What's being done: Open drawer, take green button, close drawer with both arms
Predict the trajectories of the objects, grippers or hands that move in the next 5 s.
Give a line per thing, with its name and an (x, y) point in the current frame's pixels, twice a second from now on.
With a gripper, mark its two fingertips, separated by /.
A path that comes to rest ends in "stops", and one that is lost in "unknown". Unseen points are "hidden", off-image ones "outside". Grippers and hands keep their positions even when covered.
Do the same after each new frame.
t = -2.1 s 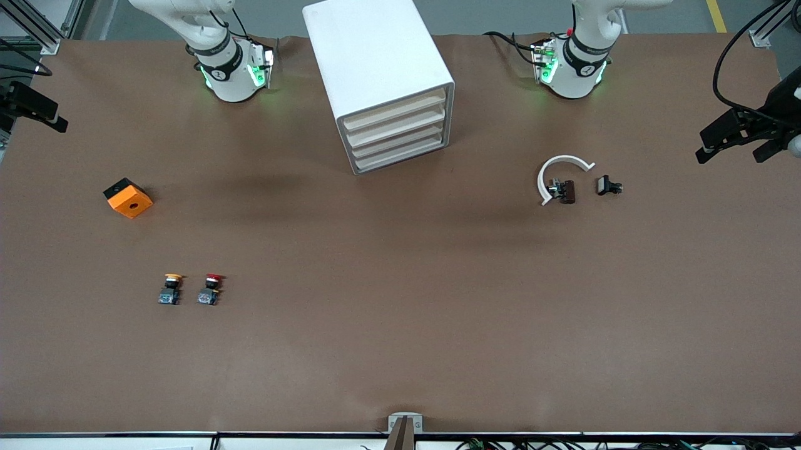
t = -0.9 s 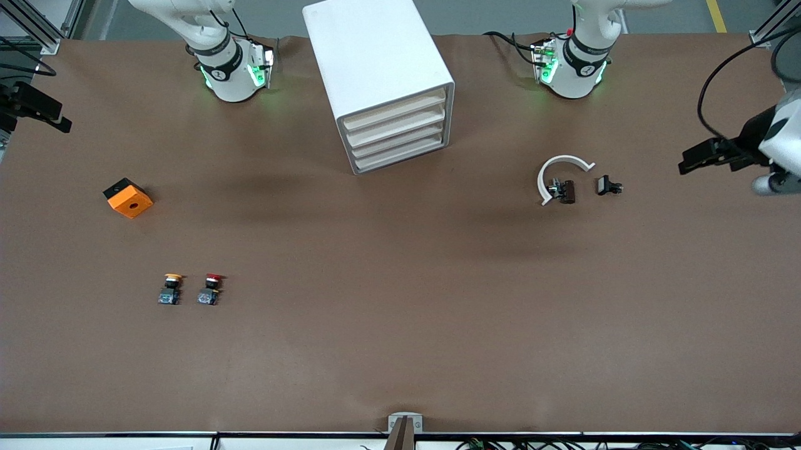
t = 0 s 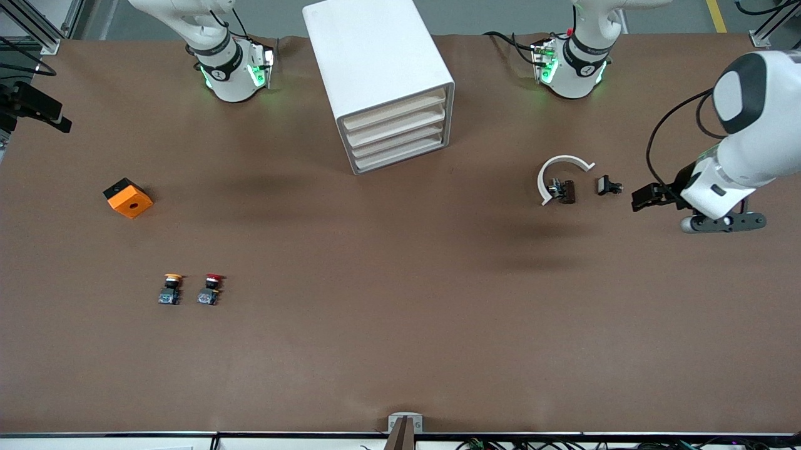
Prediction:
robot's left gripper: (634, 208)/(674, 206) (592, 229)/(629, 223) (567, 241)/(601, 228) (544, 250)/(573, 227) (518, 255)/(540, 224) (485, 252)/(496, 218) (464, 238)/(470, 204) (451, 207)/(453, 178) (441, 184)/(442, 159) (434, 170)/(434, 152) (427, 154)/(428, 143)

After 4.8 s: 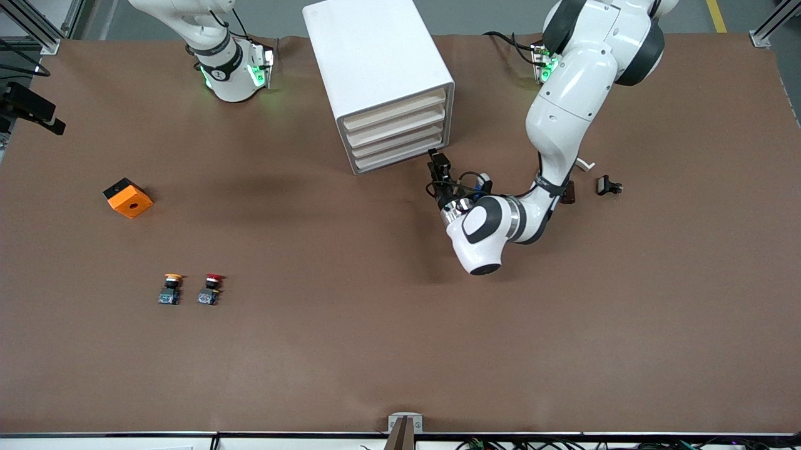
white drawer: (383, 106) (383, 106) (383, 106) (383, 106) (383, 106) (385, 113) (394, 132) (399, 145) (404, 157) stops
green button: hidden hidden hidden hidden hidden (397, 132) (405, 144) (411, 158) (417, 172) stops
robot's left gripper: (430, 161)/(431, 149) (427, 147)/(428, 136) (423, 135)/(424, 124) (425, 127)/(426, 118) (425, 122)/(426, 118) (429, 128)/(429, 125) (438, 144)/(438, 141) (445, 158)/(445, 155) (448, 173)/(449, 170) (450, 178)/(452, 171) (451, 192)/(455, 171)
robot's right gripper: (10, 128)/(62, 130) (10, 128)/(62, 130) (10, 128)/(62, 130) (10, 128)/(61, 130) (8, 128)/(60, 130) (14, 139)/(63, 142) (32, 163)/(79, 167) (48, 188)/(92, 192) (55, 188)/(95, 197) (147, 185)/(183, 205) (261, 159)/(295, 182)

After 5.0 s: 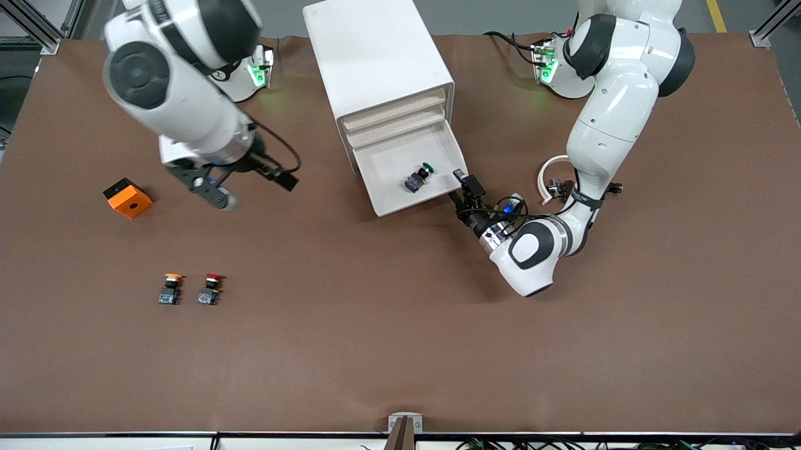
robot's left gripper: (451, 191)/(455, 171) (463, 210)/(475, 185) (480, 237)/(499, 210) (487, 260)/(507, 235) (501, 287)/(524, 262) (497, 310)/(520, 286) (507, 316)/(532, 293) (507, 316)/(533, 294) (502, 316)/(529, 294) (483, 307)/(513, 289) (457, 298)/(489, 282)
robot's right gripper: (256, 160)/(290, 184) (322, 154)/(355, 176) (361, 141)/(392, 163) (383, 160)/(412, 181) (396, 166)/(424, 185) (404, 163)/(431, 181) (403, 173)/(430, 191) (403, 174)/(430, 192) (402, 175)/(428, 193) (409, 182)/(420, 190) (412, 186)/(424, 195)

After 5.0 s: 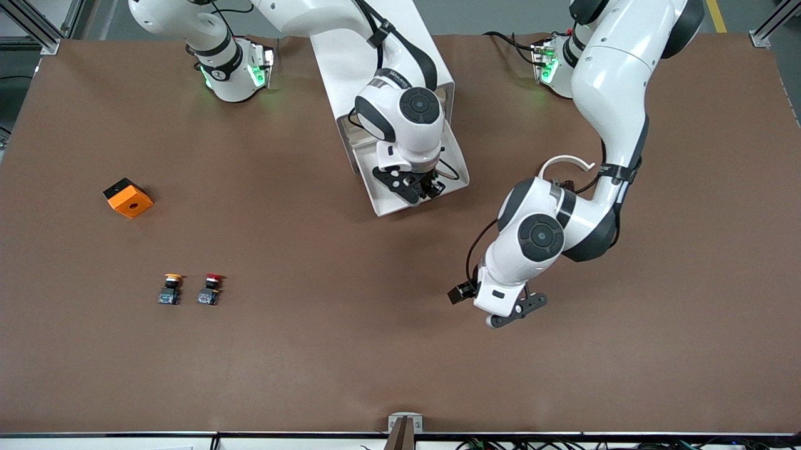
white drawer: (407, 162) (407, 162) (407, 162) (407, 162) (404, 157) (397, 140) (388, 118) (383, 106) stops
green button: (421, 180) (385, 203) (319, 238) (266, 270) (249, 284) (243, 288) stops
robot's left gripper: (458, 298)/(490, 283) (440, 285)/(473, 272) (425, 268)/(458, 257) (408, 244)/(440, 235) (402, 211)/(434, 205) (390, 188)/(421, 182) (382, 165)/(413, 160) (378, 155)/(409, 151) (386, 181)/(418, 175) (438, 239)/(474, 231) (549, 248)/(591, 245)
robot's right gripper: (412, 186)/(424, 194) (383, 200)/(397, 208) (305, 250)/(322, 256) (247, 284)/(263, 288) (242, 297)/(257, 300) (231, 298)/(246, 300) (234, 297)/(248, 300) (235, 299)/(249, 302) (230, 299)/(252, 303) (212, 294)/(246, 300) (145, 269)/(183, 271)

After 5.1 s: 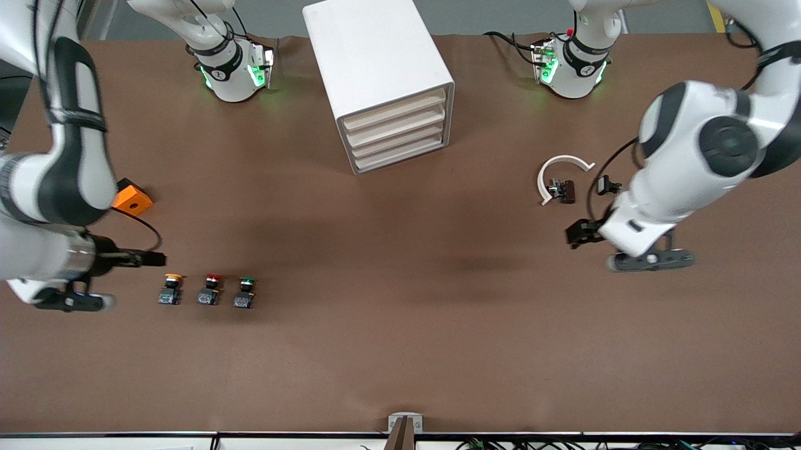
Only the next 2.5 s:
robot's left gripper: (575, 245)/(619, 242) (682, 216)/(731, 213) (712, 206)/(763, 204) (718, 207)/(770, 204) (717, 207)/(769, 205) (724, 207)/(778, 205)
robot's right gripper: (122, 258)/(161, 260) (33, 198)/(80, 200) (26, 182)/(74, 184) (17, 187)/(67, 190) outside/(35, 182) outside/(30, 154)

